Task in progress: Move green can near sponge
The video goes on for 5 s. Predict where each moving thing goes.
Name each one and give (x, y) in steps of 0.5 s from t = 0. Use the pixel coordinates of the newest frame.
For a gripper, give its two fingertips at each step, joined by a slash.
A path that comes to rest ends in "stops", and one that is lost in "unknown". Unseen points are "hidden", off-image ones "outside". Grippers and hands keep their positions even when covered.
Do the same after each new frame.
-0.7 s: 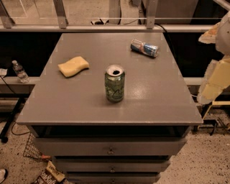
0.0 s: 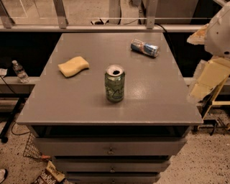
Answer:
green soda can: (115, 83) (115, 83) (115, 83) (115, 83) (115, 83) (115, 83) (114, 84) (115, 82) (112, 70) (104, 59) (93, 58)
robot gripper: (191, 101)/(188, 41) (175, 97)/(175, 44) (159, 93)/(161, 47) (142, 91)/(149, 54) (127, 92)/(136, 60) (115, 94)/(123, 64) (112, 93)/(117, 70) (113, 87)/(116, 72) (111, 75)/(113, 61) (104, 65)/(107, 51) (94, 63)/(96, 50)

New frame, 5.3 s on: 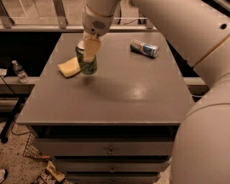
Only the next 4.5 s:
green soda can: (86, 57) (84, 64) (84, 65) (85, 64) (86, 62) (86, 61) (86, 60) stops
robot gripper: (87, 61)/(89, 49) (86, 67)/(88, 56) (86, 68)/(88, 56) (86, 67)/(88, 56) (87, 65)/(89, 54) (88, 65)/(90, 52) (88, 67)/(91, 50) (89, 69)/(91, 48) (96, 69)/(98, 46) (107, 76)/(109, 48)

